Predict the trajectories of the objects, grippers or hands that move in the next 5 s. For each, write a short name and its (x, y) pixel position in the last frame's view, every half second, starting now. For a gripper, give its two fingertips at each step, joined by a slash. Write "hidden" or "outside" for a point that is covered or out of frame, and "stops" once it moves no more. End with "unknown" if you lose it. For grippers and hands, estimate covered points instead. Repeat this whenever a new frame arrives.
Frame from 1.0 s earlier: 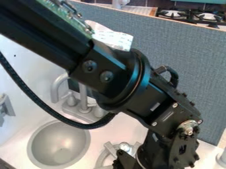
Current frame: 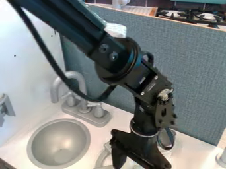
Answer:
black robot gripper: (117, 168)/(150, 168) (128, 168)/(160, 168) (132, 168)/(164, 168) outside outside outside outside outside outside outside outside

